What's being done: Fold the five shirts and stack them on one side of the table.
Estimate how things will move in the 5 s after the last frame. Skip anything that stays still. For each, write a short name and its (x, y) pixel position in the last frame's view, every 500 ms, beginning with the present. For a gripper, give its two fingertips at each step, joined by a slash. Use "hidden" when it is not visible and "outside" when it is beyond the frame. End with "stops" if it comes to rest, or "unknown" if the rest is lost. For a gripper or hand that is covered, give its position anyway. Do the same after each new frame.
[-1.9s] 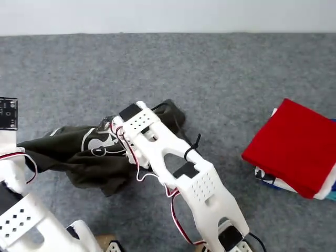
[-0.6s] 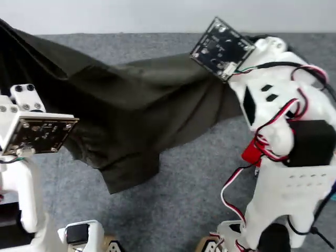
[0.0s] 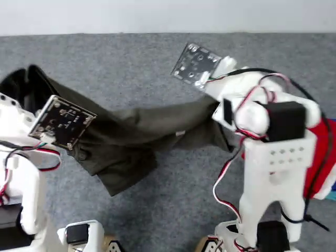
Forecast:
dark olive T-shirt: (116, 132) (123, 159) (123, 159) (124, 159) (126, 156) (127, 153) (127, 150) (124, 149) (121, 148) stops
left gripper: (25, 72)/(30, 71) (48, 115)/(52, 115) (35, 128)/(40, 128) (25, 138)/(29, 139) (24, 138)/(28, 139) (23, 138)/(27, 139) (21, 139)/(25, 140) (19, 141)/(23, 142) (17, 143)/(21, 144) stops
right gripper: (227, 101)/(231, 100) (197, 168)/(201, 166) (183, 165)/(190, 161) (170, 160)/(181, 155) (166, 153)/(177, 147) (162, 145)/(174, 139) (158, 143)/(170, 137) (154, 150)/(165, 144) (149, 157)/(160, 151) stops

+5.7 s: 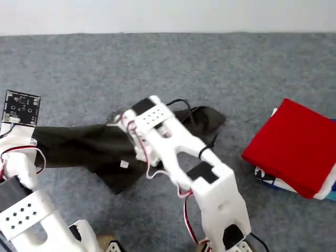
dark olive T-shirt: (119, 145) (119, 145) (119, 145) (119, 145) (119, 145) (120, 141) (102, 120) (118, 121) (134, 135) (134, 151) (131, 134)
left gripper: (16, 144)/(20, 145) (16, 144)/(20, 145) (16, 144)/(20, 145) (16, 144)/(20, 145) (16, 144)/(20, 145) (10, 134)/(15, 135) (2, 64)/(6, 63) outside outside outside outside
right gripper: (148, 159)/(159, 152) (145, 163)/(155, 156) (141, 167)/(151, 160) (144, 166)/(151, 161) (146, 160)/(149, 157) (159, 138)/(162, 135) (206, 88)/(210, 87) (272, 71)/(278, 70) (319, 89)/(325, 89) (324, 114)/(331, 114) (300, 99)/(307, 98)

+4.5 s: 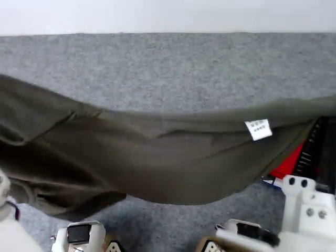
dark olive T-shirt: (134, 151) (131, 134) (139, 115) (146, 113) (149, 110) (148, 124) (149, 145) (151, 149) (152, 151) (153, 153) (153, 153)
left gripper: outside outside (55, 4)/(60, 3) (73, 11)/(77, 10) (78, 13)/(82, 12) (82, 47)/(86, 46) (84, 116)/(87, 115) (84, 164)/(87, 163) (83, 176)/(86, 175) (80, 186)/(87, 185) (66, 180)/(79, 178)
right gripper: (324, 114)/(331, 114) (300, 99)/(307, 98) (262, 71)/(267, 71) (245, 56)/(249, 56) (247, 48)/(252, 48) (246, 77)/(251, 77) (244, 124)/(248, 124) (242, 151)/(247, 151) (241, 157)/(245, 157) (239, 162)/(246, 162) (230, 160)/(242, 159)

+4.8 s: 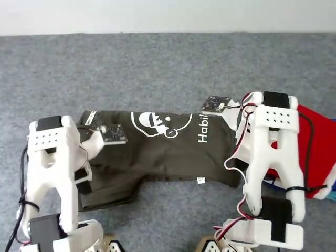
dark olive T-shirt: (153, 153) (153, 153) (153, 153) (153, 153) (154, 153) (155, 152) (155, 151) (158, 149) (163, 146) stops
left gripper: (77, 191)/(88, 190) (50, 164)/(65, 161) (20, 156)/(33, 152) (0, 172)/(5, 168) (0, 173)/(4, 169) outside outside outside outside outside outside
right gripper: (237, 164)/(249, 165) (220, 153)/(231, 151) (180, 161)/(189, 155) (122, 191)/(128, 181) (102, 201)/(106, 192) (103, 190)/(108, 183) (105, 179)/(109, 174) (112, 158)/(115, 155) (120, 139)/(124, 135) (110, 143)/(116, 136) (111, 141)/(116, 137)

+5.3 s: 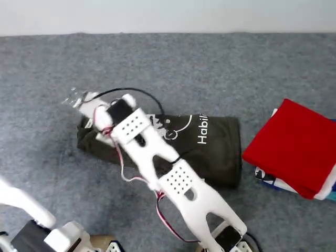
left gripper: outside outside outside outside outside (0, 172)/(4, 168) (0, 172)/(4, 168) (0, 172)/(4, 168) (0, 173)/(4, 168) (0, 175)/(7, 172) (0, 179)/(8, 177)
right gripper: (112, 141)/(116, 138) (130, 133)/(133, 130) (129, 132)/(135, 126) (115, 145)/(120, 139) (109, 151)/(112, 146) (128, 134)/(131, 131) (128, 129)/(134, 124) (139, 135)/(147, 130) (143, 141)/(152, 136) (141, 144)/(149, 138) (161, 148)/(171, 142)

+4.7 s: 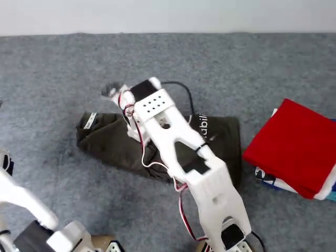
dark olive T-shirt: (165, 146) (165, 146) (165, 146) (165, 146) (165, 147) (165, 147) (161, 147) (148, 146) (134, 144) (129, 143) (126, 143)
left gripper: (0, 177)/(9, 174) (0, 181)/(8, 180) (5, 188)/(17, 188) (6, 190)/(19, 190) (6, 190)/(19, 190) (5, 189)/(18, 189) (4, 187)/(16, 187) (5, 188)/(18, 188) (12, 191)/(25, 191) stops
right gripper: (142, 143)/(150, 137) (174, 151)/(184, 146) (218, 153)/(230, 152) (223, 153)/(234, 152) (224, 153)/(230, 153) (224, 154)/(229, 154) (213, 149)/(217, 148) (178, 145)/(181, 143) (145, 139)/(148, 137) (122, 132)/(125, 129) (111, 133)/(114, 130)

